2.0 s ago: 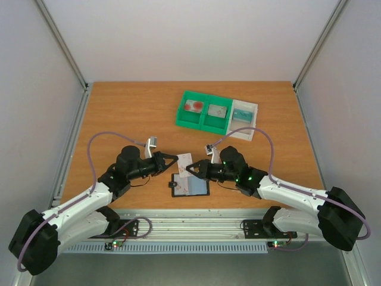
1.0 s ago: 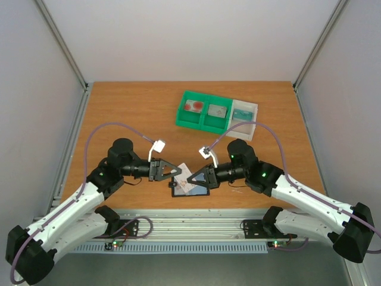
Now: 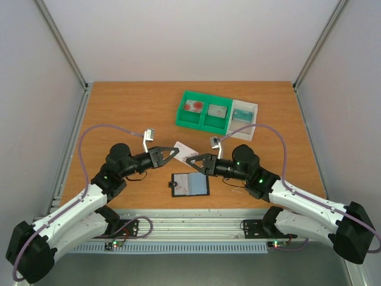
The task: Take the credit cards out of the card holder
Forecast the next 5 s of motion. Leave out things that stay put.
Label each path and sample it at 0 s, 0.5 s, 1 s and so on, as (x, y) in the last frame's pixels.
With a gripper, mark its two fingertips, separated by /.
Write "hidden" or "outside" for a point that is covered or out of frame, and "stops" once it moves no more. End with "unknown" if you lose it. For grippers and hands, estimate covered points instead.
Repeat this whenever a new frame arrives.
white floral card 1: (186, 154) (183, 149) (183, 147) (193, 137) (208, 126) (220, 115) (221, 108) (218, 109) stops
robot's left gripper: (178, 150)/(178, 150) (175, 144)/(175, 144) (174, 144)/(174, 144) (166, 151)/(175, 148) (160, 160)/(173, 158) (160, 164)/(174, 162) (159, 164)/(174, 162) (159, 165)/(175, 163) (159, 166)/(175, 164) (157, 168)/(174, 166) (159, 174)/(175, 171)
robot's right gripper: (187, 164)/(189, 161) (186, 160)/(187, 159) (188, 158)/(188, 158) (195, 157)/(195, 157) (212, 136)/(212, 136) (221, 121)/(221, 121) (223, 110)/(223, 110) (219, 109)/(219, 109) (219, 109)/(219, 110) (221, 110)/(224, 110) (220, 114)/(224, 115)

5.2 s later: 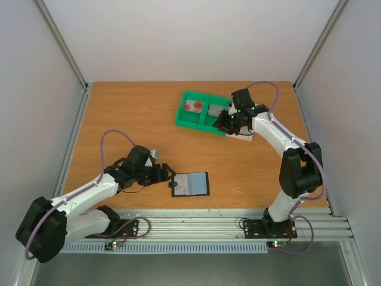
robot's left gripper: (162, 178)/(175, 175) (170, 183)/(176, 180) (172, 182)/(175, 181) (172, 184)/(174, 184) (172, 184)/(174, 183) stops
robot's right gripper: (213, 127)/(217, 127) (196, 157)/(200, 156) (184, 174)/(187, 172) (185, 180)/(189, 179) (184, 181)/(187, 180) (184, 181)/(187, 180) (186, 181)/(187, 180) (187, 180)/(187, 180) stops

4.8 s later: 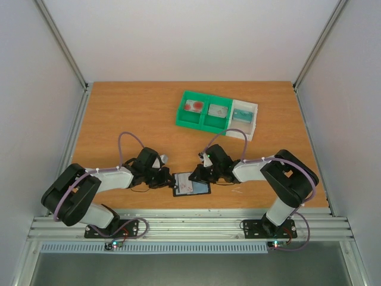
white floral card 2: (186, 183) (190, 181) (195, 173) (192, 180) (191, 183) (191, 178) (188, 160) (186, 144) (186, 141) (189, 143) (201, 135)
robot's left gripper: (175, 182)/(175, 182) (175, 182)/(175, 182) (171, 183)/(176, 181) (175, 178)/(180, 178) (179, 181)/(179, 181) (179, 176)/(179, 176) (177, 161)/(177, 161) (176, 148)/(176, 148) (175, 146)/(175, 146) (169, 151)/(175, 147) (158, 159)/(173, 156)
robot's right gripper: (189, 180)/(190, 179) (195, 175)/(195, 175) (196, 168)/(196, 168) (193, 176)/(193, 176) (192, 176)/(192, 176) (192, 171)/(195, 165) (194, 160)/(201, 159) (192, 150)/(196, 150) (192, 149)/(192, 149) (194, 153)/(194, 153) (204, 132)/(204, 132)

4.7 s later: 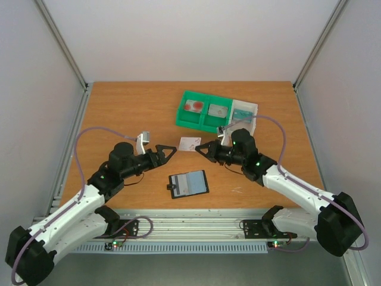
white floral card 2: (190, 144) (208, 129) (219, 116) (218, 110) stops
robot's left gripper: (165, 155)/(176, 150) (155, 162)/(171, 160) (154, 167)/(172, 166) (154, 171)/(172, 171) (155, 172)/(173, 172) (155, 172)/(173, 171) (157, 171)/(172, 171) (160, 178)/(173, 176) (172, 180)/(181, 178) (179, 183)/(188, 180) (176, 185)/(184, 183)
robot's right gripper: (196, 149)/(196, 149) (211, 129)/(211, 129) (221, 116)/(221, 116) (217, 107)/(217, 107) (218, 107)/(219, 107) (219, 104)/(221, 104) (220, 106)/(223, 106) (212, 117)/(216, 117) (205, 147)/(209, 147) (193, 170)/(197, 169) (185, 178)/(188, 177)

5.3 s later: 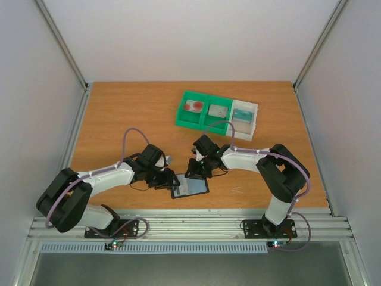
robot's left gripper: (172, 186)/(180, 185) (173, 186)/(179, 185) (172, 183)/(178, 180) (170, 176)/(177, 172) (173, 176)/(180, 172) (177, 175)/(180, 172) (179, 174)/(179, 174) (178, 175)/(180, 174) (180, 176)/(181, 175) (182, 176)/(183, 174) (184, 176)/(186, 174)
robot's right gripper: (185, 178)/(188, 177) (184, 180)/(187, 179) (187, 180)/(187, 180) (187, 180)/(187, 180) (186, 180)/(186, 180) (186, 180)/(186, 180) (189, 180)/(192, 179) (199, 179)/(205, 177) (196, 179)/(201, 177) (204, 177)/(210, 174) (203, 181)/(208, 179)

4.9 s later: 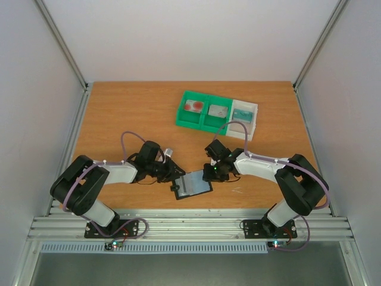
white floral card 3: (188, 184) (188, 185) (191, 185) (193, 185) (194, 185) (194, 185) (194, 185) (189, 181) (185, 178) (180, 169) (177, 160)
robot's left gripper: (183, 176)/(185, 174) (187, 177)/(190, 175) (189, 179)/(194, 175) (187, 178)/(192, 174) (185, 178)/(189, 176) (186, 178)/(189, 176) (188, 177)/(189, 176) (189, 176)/(189, 176) (181, 173)/(181, 173) (170, 162)/(170, 162) (167, 152)/(167, 152)
robot's right gripper: (203, 180)/(208, 178) (201, 184)/(206, 183) (204, 182)/(210, 180) (203, 179)/(206, 178) (198, 180)/(199, 180) (199, 182)/(199, 182) (199, 182)/(199, 182) (199, 182)/(199, 182) (198, 182)/(199, 182) (189, 170)/(194, 168) (178, 160)/(185, 158)

